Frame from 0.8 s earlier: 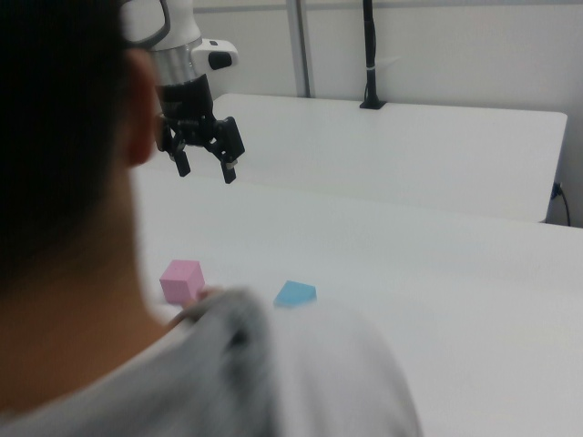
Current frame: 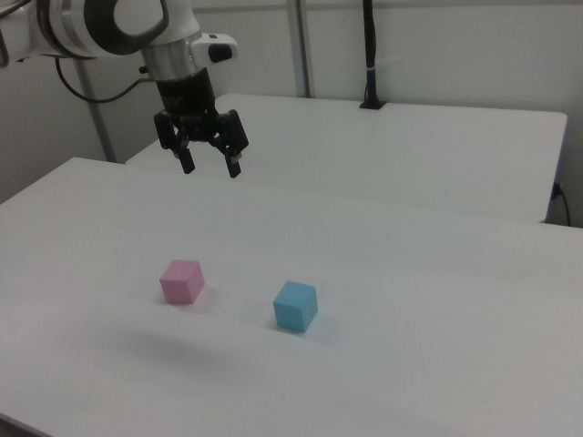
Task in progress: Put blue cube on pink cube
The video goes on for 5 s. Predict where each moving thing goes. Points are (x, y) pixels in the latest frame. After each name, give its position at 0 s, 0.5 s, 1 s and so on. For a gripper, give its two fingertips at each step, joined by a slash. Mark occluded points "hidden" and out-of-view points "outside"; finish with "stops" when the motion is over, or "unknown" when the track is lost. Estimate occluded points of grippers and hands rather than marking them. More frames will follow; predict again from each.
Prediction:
blue cube: (295, 306) (295, 306) (295, 306) (295, 306) (295, 306) (295, 306) (295, 306) (295, 306) (295, 304) (294, 301) (278, 279)
robot gripper: (189, 172)/(235, 176) (186, 174)/(232, 176) (184, 176)/(231, 176) (191, 176)/(238, 179) (198, 177)/(246, 181) (207, 181)/(254, 188) (231, 225)/(277, 232) (255, 268)/(300, 277) (268, 287)/(309, 298) (272, 286)/(307, 301) (259, 266)/(289, 282)

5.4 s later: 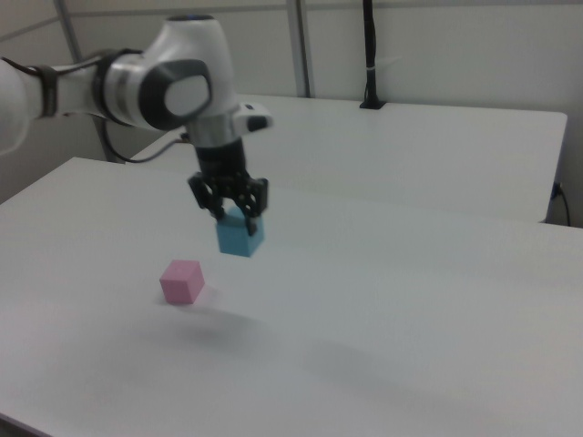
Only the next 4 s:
blue cube: (240, 231) (212, 233) (184, 235) (173, 242) (172, 253) stops
robot gripper: (220, 218)/(251, 234) (192, 222)/(223, 235) (164, 225)/(195, 237) (154, 233)/(184, 244) (153, 242)/(183, 254) (153, 226)/(186, 237) (153, 204)/(190, 213) (157, 187)/(198, 196) (164, 176)/(209, 183)

